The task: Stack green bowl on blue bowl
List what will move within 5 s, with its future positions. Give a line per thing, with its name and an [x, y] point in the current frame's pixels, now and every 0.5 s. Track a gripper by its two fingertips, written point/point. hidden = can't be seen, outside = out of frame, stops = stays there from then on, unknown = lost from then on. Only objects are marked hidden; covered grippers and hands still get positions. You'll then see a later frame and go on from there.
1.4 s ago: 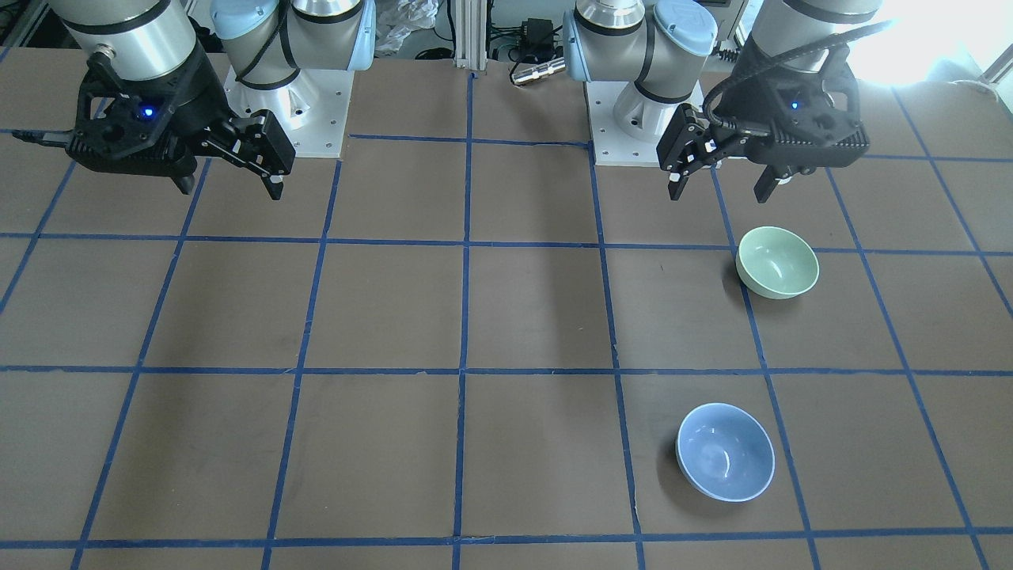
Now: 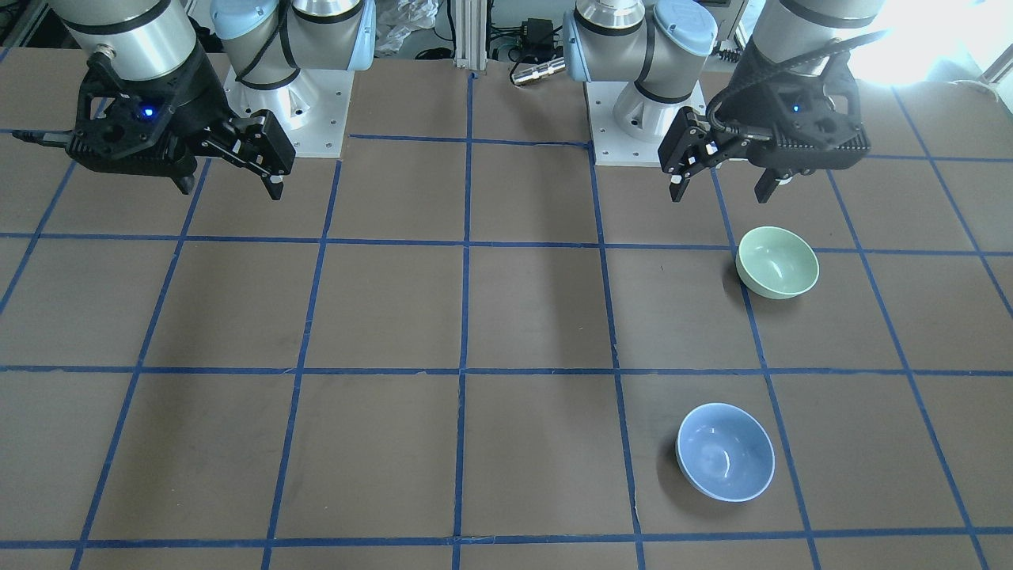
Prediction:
green bowl: [777, 263] [777, 263] [777, 263] [777, 263] [777, 263] [776, 263] [774, 262] [778, 268] [793, 285] [799, 313] [782, 363]
robot's left gripper: [753, 198]/[675, 196] [763, 204]/[686, 203] [825, 248]/[758, 242] [856, 268]/[798, 261] [850, 270]/[800, 264] [834, 271]/[787, 265] [818, 272]/[790, 268] [802, 271]/[800, 271] [826, 283]/[824, 283] [832, 325]/[829, 324] [802, 381]/[799, 381]

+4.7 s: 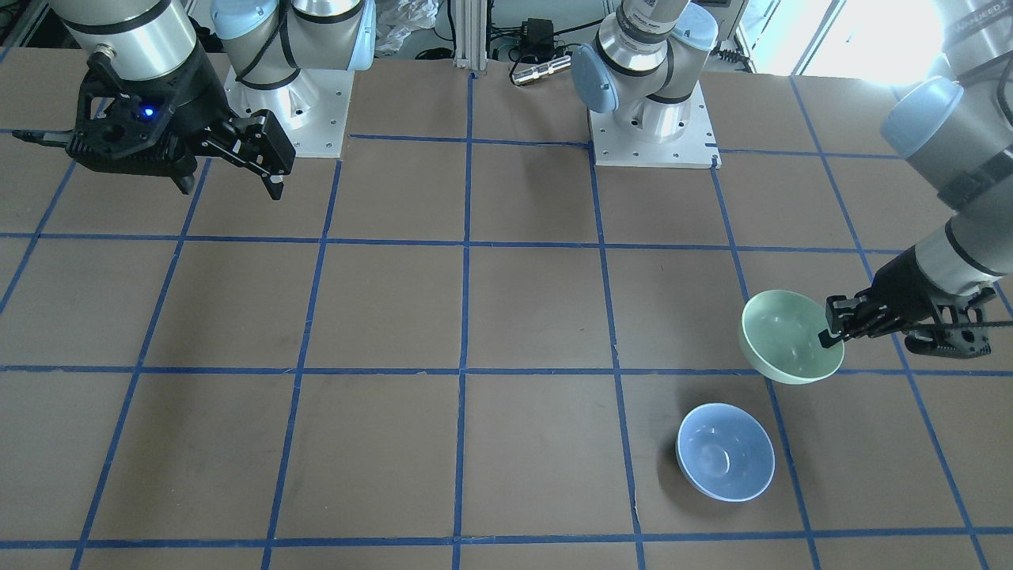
green bowl: [791, 337] [776, 376] [761, 416] [749, 445] [746, 446] [741, 447] stops
robot's left gripper: [822, 344]/[820, 344] [795, 398]/[793, 398] [789, 432]/[787, 432] [783, 444]/[781, 444] [778, 444]/[775, 444] [775, 445]/[772, 445] [785, 444]/[764, 445] [811, 405]/[748, 402] [783, 310]/[710, 307] [731, 235]/[653, 233] [727, 202]/[649, 200]

